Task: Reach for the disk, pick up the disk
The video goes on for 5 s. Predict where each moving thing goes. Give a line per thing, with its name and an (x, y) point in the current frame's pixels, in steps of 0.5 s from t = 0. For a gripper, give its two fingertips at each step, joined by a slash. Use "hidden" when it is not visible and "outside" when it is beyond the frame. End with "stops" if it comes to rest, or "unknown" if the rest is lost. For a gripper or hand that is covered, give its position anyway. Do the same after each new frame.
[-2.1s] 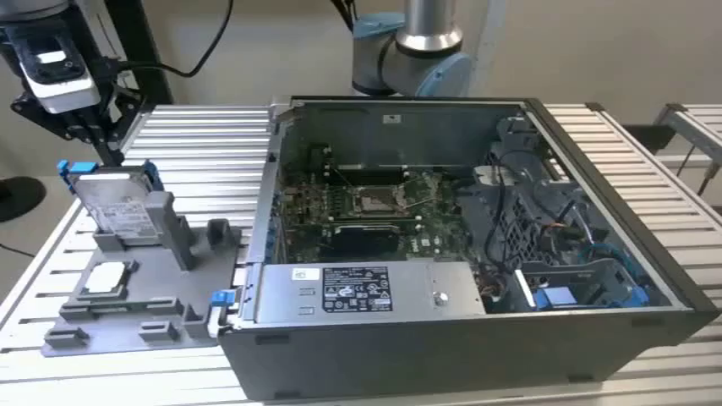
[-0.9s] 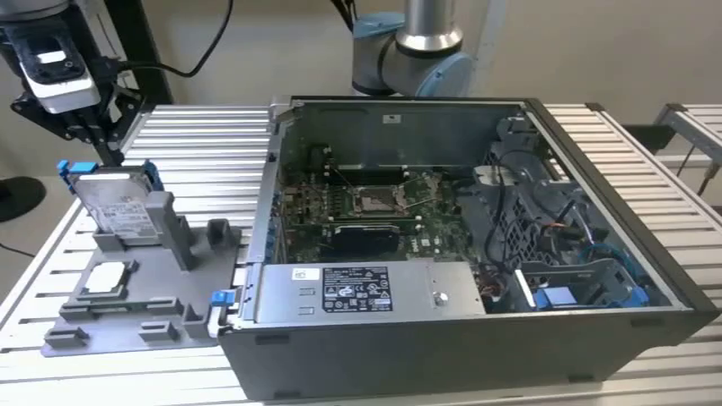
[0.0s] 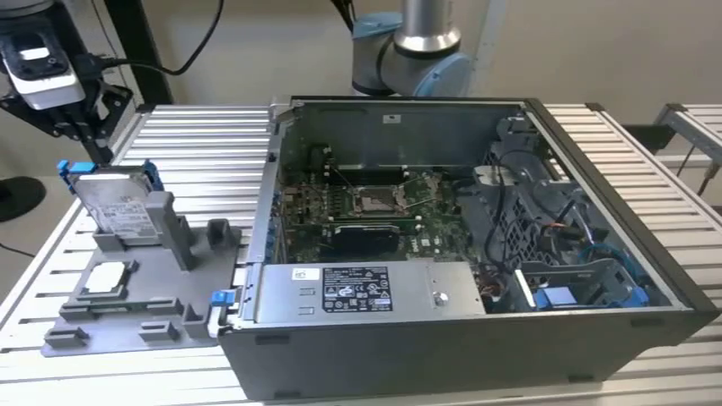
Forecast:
black two-finger gripper: (100, 164)/(108, 161) (91, 162)/(99, 160) (81, 161)/(89, 159) (74, 160)/(82, 158) stops

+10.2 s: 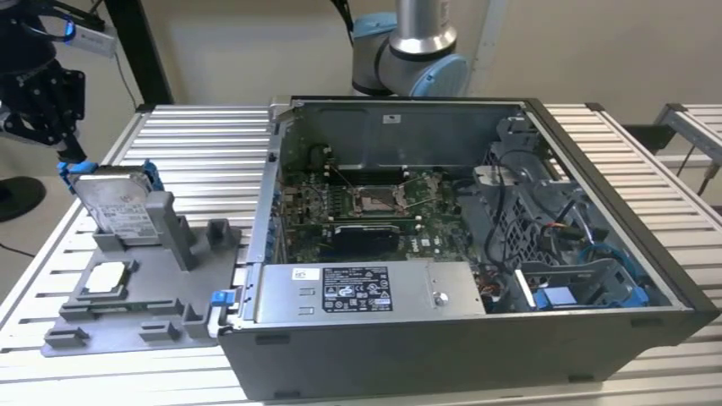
black two-finger gripper: (71, 162)/(76, 159) (70, 163)/(76, 159) (70, 164)/(76, 158) (69, 165)/(77, 158) (64, 168)/(81, 154) (62, 171)/(85, 152) (65, 175)/(88, 155) (68, 178)/(90, 158) (72, 182)/(93, 162) (75, 185)/(95, 165) (78, 188)/(98, 168)

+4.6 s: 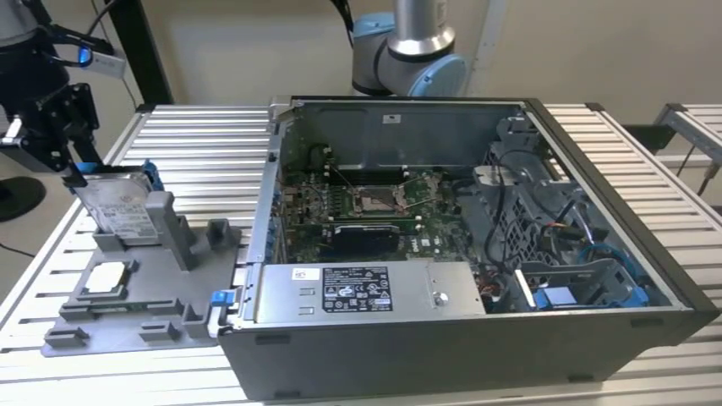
black two-finger gripper: (76, 186)/(96, 166) (79, 188)/(98, 168) (82, 191)/(101, 171) (84, 193)/(103, 174) (87, 196)/(105, 176) (90, 199)/(108, 179) (92, 202)/(110, 182) (94, 205)/(112, 184) (96, 208)/(114, 187) stops

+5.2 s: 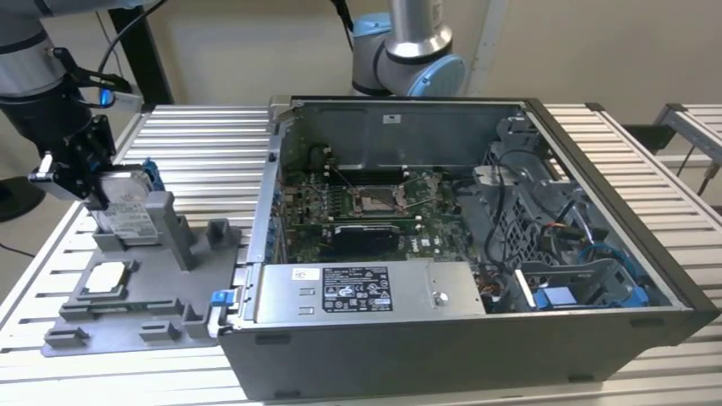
hard disk in blue caddy: (123, 204) (124, 203) (125, 202) (125, 202) (125, 201) (125, 201) (124, 197) (122, 194) (121, 190) (119, 187) (118, 183)
black two-finger gripper: (97, 210)/(115, 189) (99, 209)/(113, 193) (100, 208)/(111, 196) (100, 208)/(111, 196) (100, 207)/(110, 196) (99, 206)/(109, 195) (97, 203)/(107, 192) (94, 199)/(104, 188) (91, 196)/(101, 184) (89, 192)/(99, 181) (86, 188)/(96, 177)

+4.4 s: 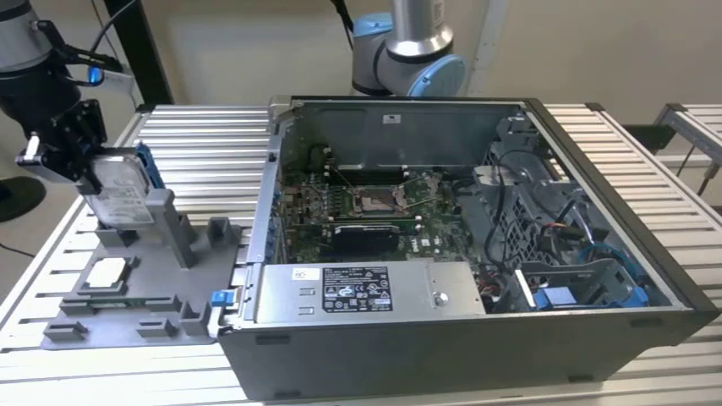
hard disk in blue caddy: (120, 187) (118, 184) (117, 180) (116, 177) (115, 174) (113, 170) (111, 166) (109, 162) (107, 158) (106, 154) (104, 151)
black two-finger gripper: (89, 193)/(99, 182) (86, 189)/(97, 178) (84, 185)/(94, 174) (81, 182)/(91, 170) (79, 178)/(89, 166) (76, 174)/(87, 162) (74, 169)/(84, 158) (71, 165)/(81, 154) (69, 161)/(79, 150) (66, 157)/(76, 146) (64, 153)/(74, 142)

